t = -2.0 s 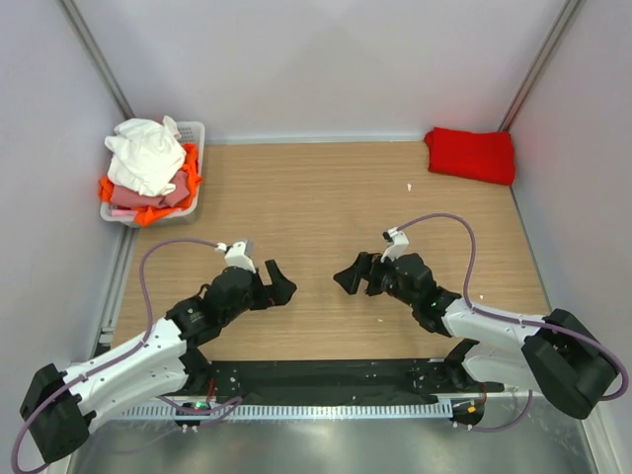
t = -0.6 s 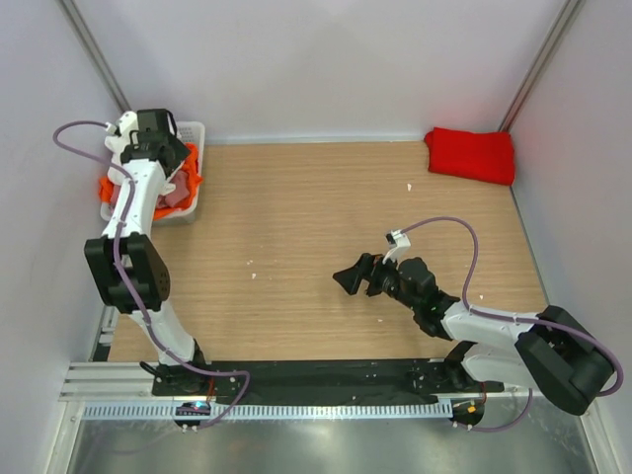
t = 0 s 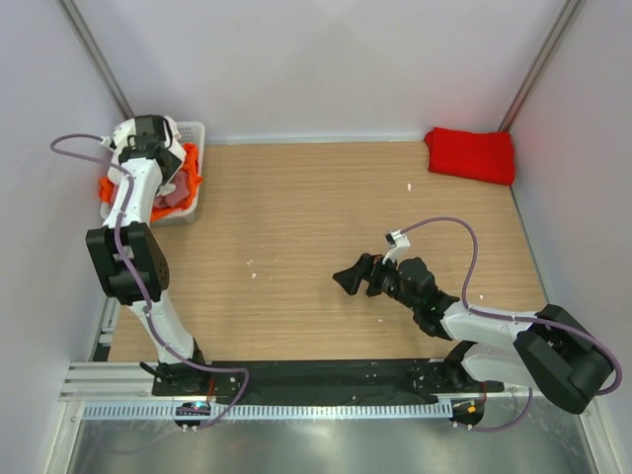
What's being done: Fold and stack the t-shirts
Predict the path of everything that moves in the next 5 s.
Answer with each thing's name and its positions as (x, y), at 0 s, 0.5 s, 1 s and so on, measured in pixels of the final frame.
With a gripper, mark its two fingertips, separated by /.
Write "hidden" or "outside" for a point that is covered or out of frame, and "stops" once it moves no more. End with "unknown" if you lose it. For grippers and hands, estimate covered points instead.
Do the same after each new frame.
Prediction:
white t-shirt with black print: (145, 155) (165, 149) (183, 145) (188, 165) (193, 184) (194, 185) (267, 185) (362, 212) (395, 236) (357, 247) (357, 247)
robot's left gripper: (155, 188)/(168, 171) (161, 185)/(161, 185) (204, 105)/(206, 103) (247, 258)/(276, 246) (230, 284)/(256, 268) (225, 286)/(248, 269) (228, 285)/(250, 269) (230, 287)/(253, 272) (235, 284)/(257, 272) (231, 280)/(253, 267) (251, 284)/(272, 277)
robot's right gripper: (334, 275)/(356, 271) (334, 275)/(356, 272) (357, 265)/(379, 264) (364, 260)/(390, 261) (271, 232)/(297, 227) (257, 228)/(268, 226) (379, 184)/(379, 184) (414, 223)/(414, 223) (377, 180)/(378, 180) (367, 253)/(396, 254) (350, 239)/(383, 239)

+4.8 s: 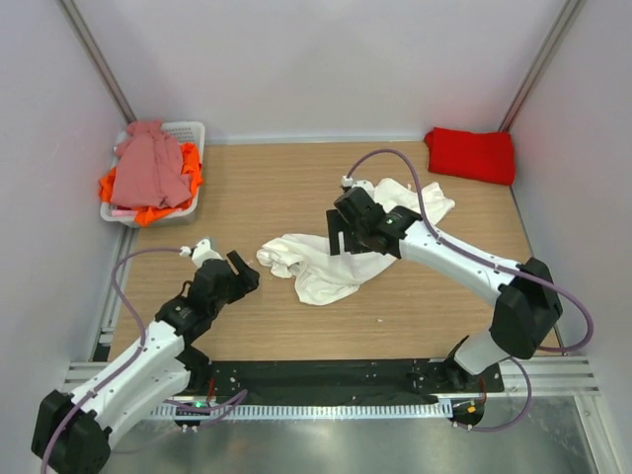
white t-shirt with black print: (357, 247) (357, 247) (357, 247) (356, 248) (389, 263) (408, 272) (405, 270) (356, 261) (348, 259) stops
robot's left gripper: (238, 283)/(257, 273) (287, 298)/(320, 298) (295, 290)/(317, 289) (300, 272)/(300, 272) (275, 246)/(291, 244) (336, 301)/(361, 305) (377, 300)/(378, 300) (306, 261)/(306, 261) (304, 268)/(304, 268) stops
robot's right gripper: (335, 246)/(366, 242) (399, 237)/(432, 248) (395, 239)/(422, 254) (407, 240)/(407, 240) (416, 195)/(447, 211) (414, 239)/(446, 254) (400, 263)/(431, 276) (372, 289)/(398, 294) (330, 295)/(354, 293) (319, 298)/(337, 293) (329, 293)/(329, 292)

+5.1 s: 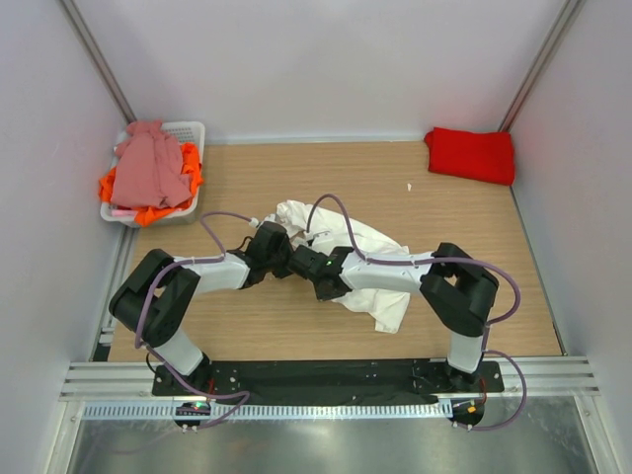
white t-shirt with black print: (349, 260) (353, 257) (381, 259) (387, 265) (352, 286) (351, 286) (352, 286) (361, 283) (362, 277) stops
robot's left gripper: (304, 266)/(304, 266) (303, 267)/(304, 267) (274, 224)/(274, 224) (229, 210)/(229, 210) (263, 251)/(275, 248) (264, 291)/(285, 286) (281, 309)/(288, 307) (289, 267)/(289, 267) (278, 225)/(282, 224) (260, 246)/(275, 244) (271, 310)/(282, 309)
robot's right gripper: (331, 293)/(331, 293) (388, 248)/(388, 248) (497, 212)/(497, 213) (563, 221)/(563, 221) (469, 230)/(469, 230) (453, 231)/(453, 232) (454, 232)/(454, 232) (470, 235)/(470, 235) (466, 222)/(466, 222) (446, 224)/(446, 224) (433, 232)/(433, 232)

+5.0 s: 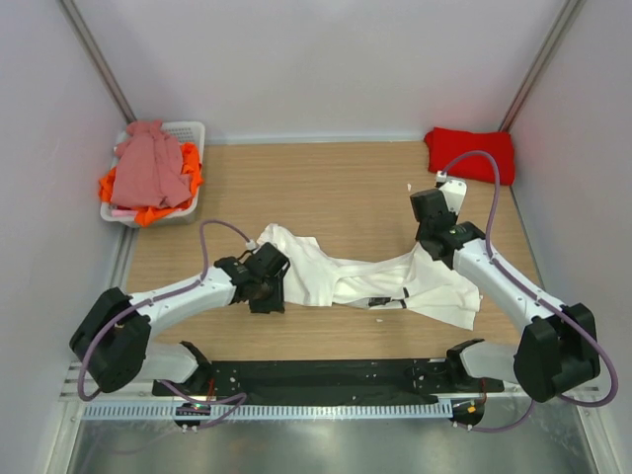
white t-shirt with black print: (362, 276) (362, 276) (362, 276) (363, 276) (375, 265) (350, 290) (340, 272) (318, 258) (308, 250) stops
robot's left gripper: (271, 310)/(282, 309) (284, 301)/(300, 299) (292, 296)/(300, 295) (291, 296)/(292, 296) (249, 229)/(249, 229) (105, 227)/(105, 228) (219, 107)/(219, 107) (250, 176)/(279, 172) (235, 184)/(269, 175) (247, 273)/(281, 264) (227, 347)/(259, 339)
robot's right gripper: (433, 232)/(433, 232) (435, 231)/(435, 231) (435, 234)/(435, 234) (435, 233)/(435, 233) (472, 198)/(472, 198) outside (524, 123)/(524, 123) (435, 182)/(468, 185) (401, 183)/(435, 192) (371, 237)/(404, 242) (393, 238)/(423, 250)

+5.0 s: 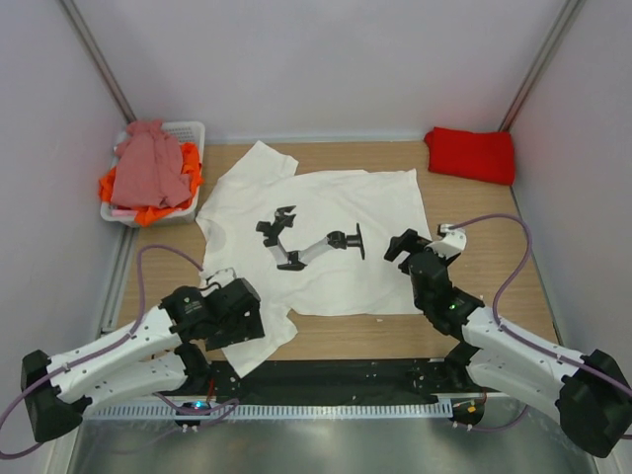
white t-shirt with black print: (308, 250) (308, 250) (309, 249) (312, 246) (312, 246) (312, 246) (312, 246) (320, 244) (324, 241) (324, 230) (322, 222)
robot's left gripper: (229, 343)/(261, 335) (230, 368)/(256, 363) (240, 367)/(241, 367) (273, 342)/(273, 342) (281, 335)/(282, 335) (283, 334)/(284, 334) (283, 334)/(283, 334) (265, 324)/(266, 324) (251, 300)/(251, 300) (244, 254)/(244, 254) (249, 216)/(249, 216)
robot's right gripper: (394, 238)/(423, 250) (392, 238)/(422, 250) (400, 233)/(431, 247) (426, 258)/(455, 281) (424, 284)/(444, 310) (420, 306)/(433, 325) (430, 302)/(431, 304) (450, 291)/(450, 291) (452, 289)/(452, 289) (448, 253)/(448, 253) (444, 227)/(445, 227)

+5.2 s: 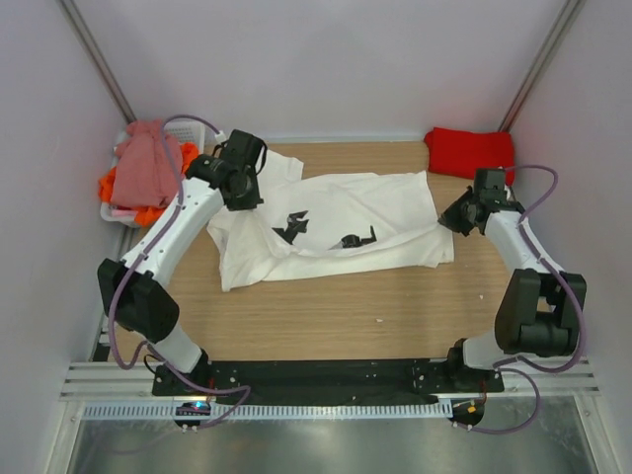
white t-shirt with black print: (321, 220) (319, 220) (319, 220) (319, 220) (319, 220) (319, 220) (318, 225) (317, 233) (316, 241) (320, 242) (328, 243)
robot's left gripper: (249, 207)/(249, 207) (222, 219)/(253, 212) (218, 239)/(249, 230) (221, 284)/(252, 271) (226, 291)/(254, 277) (237, 283)/(246, 278) (240, 274)/(241, 274) (225, 255)/(226, 254) (212, 274)/(236, 258) (235, 284)/(255, 272) (252, 288)/(271, 280)
robot's right gripper: (441, 221)/(441, 221) (419, 203)/(440, 222) (421, 207)/(447, 225) (418, 231)/(447, 245) (430, 258)/(444, 267) (432, 258)/(439, 262) (437, 259)/(437, 259) (465, 256)/(466, 256) (459, 235)/(483, 256) (389, 248)/(411, 259) (421, 244)/(441, 264)

